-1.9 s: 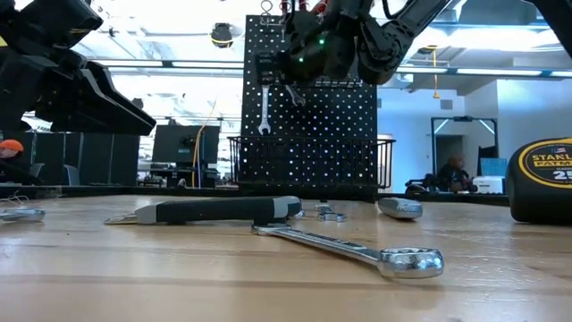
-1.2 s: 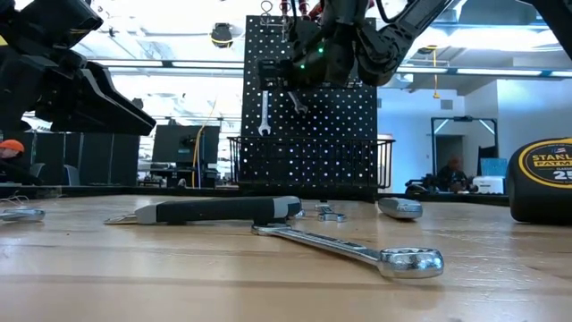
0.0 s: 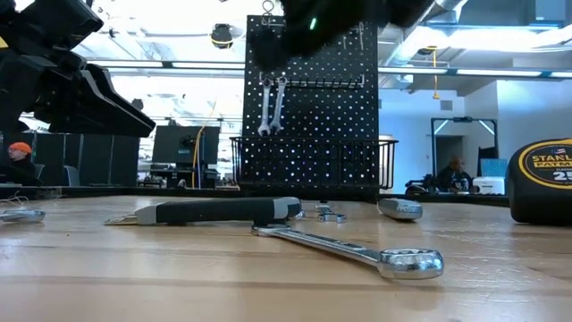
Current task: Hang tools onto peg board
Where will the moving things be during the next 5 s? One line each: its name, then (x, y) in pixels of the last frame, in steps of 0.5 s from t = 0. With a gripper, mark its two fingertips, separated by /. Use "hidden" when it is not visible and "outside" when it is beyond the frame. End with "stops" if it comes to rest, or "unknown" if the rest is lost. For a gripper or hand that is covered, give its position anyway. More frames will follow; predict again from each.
medium silver wrench: (328, 213) (328, 213) (328, 213) (324, 213) (313, 208) (312, 210) (313, 212) (306, 212) (295, 202) (285, 145) (311, 76)
robot's right gripper: (255, 63)/(274, 56) (287, 111)/(313, 119) (309, 224)/(336, 218) (297, 251)/(300, 248) (287, 196)/(288, 195) (272, 206)/(273, 206) (253, 194)/(266, 189) (264, 249)/(271, 245) (247, 209)/(249, 209) (243, 134)/(246, 133) (293, 54)/(296, 54)

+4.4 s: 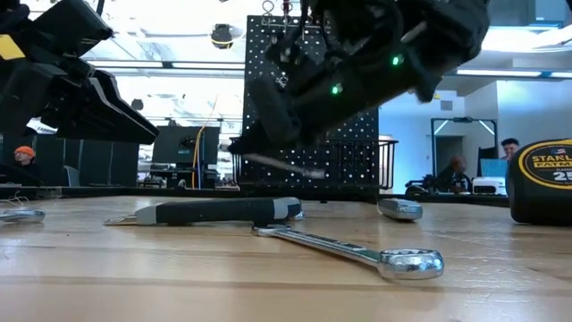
medium silver wrench: (279, 164) (310, 72) (314, 93) (312, 92) (307, 95) (300, 103) (295, 108) (301, 108) stops
robot's left gripper: (159, 132)/(155, 138) (158, 132)/(155, 138) (158, 133)/(154, 139) (158, 133)/(154, 139) (158, 133)/(154, 139) (158, 133)/(155, 139) (158, 133)/(155, 139) (158, 133)/(154, 139) (142, 150)/(131, 152) (26, 169)/(13, 158) (12, 239)/(14, 240)
robot's right gripper: (234, 152)/(237, 152) (282, 54)/(285, 54) (300, 76)/(303, 77) (295, 72)/(298, 72) (301, 83)/(304, 83) (301, 90)/(305, 90) (294, 98)/(301, 98) (275, 55)/(295, 49) outside (277, 74)/(283, 64) (331, 98)/(326, 76)

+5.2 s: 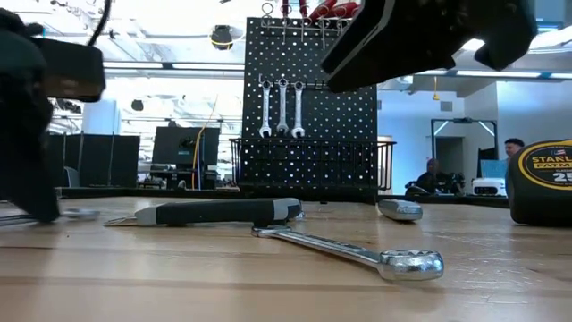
large silver wrench: (347, 250) (347, 250) (347, 250) (347, 250) (347, 250) (347, 250) (335, 247) (327, 241) (320, 218) (314, 215) (310, 217)
long silver wrench: (27, 218) (61, 213) (116, 142) (99, 167) (89, 182) (86, 181) (83, 186) (82, 207) stops
robot's left gripper: (53, 234)/(55, 238) (102, 227)/(102, 229) (164, 130)/(165, 131) (155, 164)/(156, 163) (147, 175)/(148, 174) (144, 176)/(146, 175) (147, 175)/(148, 173) (143, 212)/(144, 212) (139, 211)/(140, 211) (139, 210)/(140, 210) (142, 208)/(143, 208)
robot's right gripper: (330, 97)/(325, 76) (356, 119)/(352, 99) (373, 155)/(374, 141) (345, 132)/(307, 122) (553, 123)/(394, 138) (515, 269)/(374, 242) outside outside (257, 209)/(253, 207) (266, 202)/(265, 201) (308, 229)/(276, 217)

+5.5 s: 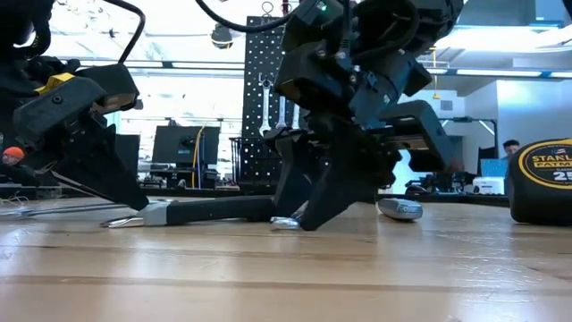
large silver wrench: (305, 220) (267, 221) (278, 225) (270, 227) (268, 227) (270, 225) (272, 223) (292, 224) (392, 226) (368, 207) (353, 208)
long silver wrench: (85, 208) (85, 208) (84, 210) (83, 210) (88, 208) (101, 208) (114, 211) stops
black and grey utility knife: (206, 211) (194, 211) stops
robot's left gripper: (146, 206)/(147, 205) (146, 205)/(147, 205) (141, 209)/(142, 209) (141, 209)/(141, 209) (144, 206)/(144, 206) (159, 199)/(159, 200) (179, 197)/(180, 201) (197, 150)/(193, 156) (201, 150)/(198, 156) (201, 149)/(199, 154) (206, 150)/(206, 155)
robot's right gripper: (316, 276)/(288, 263) (243, 236)/(244, 235) (284, 250)/(256, 233) (293, 267)/(285, 252) (262, 219)/(268, 213) (261, 247)/(252, 233) (279, 275)/(277, 265) (291, 270)/(292, 268) (370, 245)/(373, 244) (345, 211)/(351, 210) (317, 189)/(336, 183)

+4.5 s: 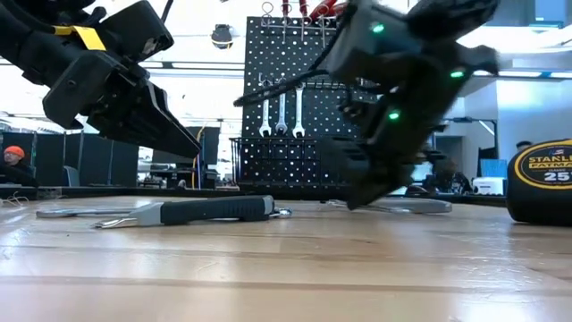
large silver wrench: (368, 207) (353, 208) (353, 208) (349, 209) (339, 203) (329, 197) (319, 191) (319, 191) (319, 191) (310, 189) (296, 186)
robot's left gripper: (201, 149)/(199, 154) (206, 150)/(206, 155) (207, 151)/(207, 155) (205, 153)/(204, 157) (202, 151)/(200, 156) (228, 149)/(223, 161) (260, 187)/(256, 197) (271, 181)/(268, 187) (273, 180)/(272, 182) (259, 191)/(258, 192) (249, 172)/(248, 174)
robot's right gripper: (345, 211)/(351, 210) (317, 189)/(336, 183) (316, 219)/(334, 215) (326, 230)/(328, 230) (304, 196)/(304, 196) (292, 186)/(292, 186) (284, 178)/(284, 178) (283, 177)/(283, 177) (283, 177)/(283, 177) (283, 186)/(290, 190) (289, 200)/(299, 209)

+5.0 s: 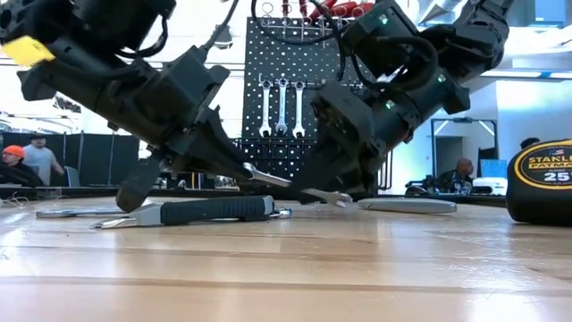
large silver wrench: (296, 186) (295, 183) (304, 163) (313, 93) (317, 66) (320, 82) (319, 92) (320, 98) (318, 103) stops
robot's left gripper: (249, 172)/(248, 174) (247, 167)/(246, 169) (229, 139)/(228, 155) (234, 156)/(231, 170) (234, 162)/(230, 176) (230, 166)/(226, 180) (230, 166)/(226, 180) (230, 166)/(226, 180) (230, 166)/(226, 180) (227, 169)/(223, 183) (204, 177)/(199, 190)
robot's right gripper: (289, 200)/(299, 209) (299, 211)/(302, 214) (313, 191)/(314, 192) (324, 104)/(325, 105) (307, 79)/(308, 80) (315, 94)/(316, 95) (311, 100)/(312, 101) (313, 108)/(314, 111) (313, 108)/(317, 116) (313, 107)/(326, 120) (321, 55)/(333, 63)

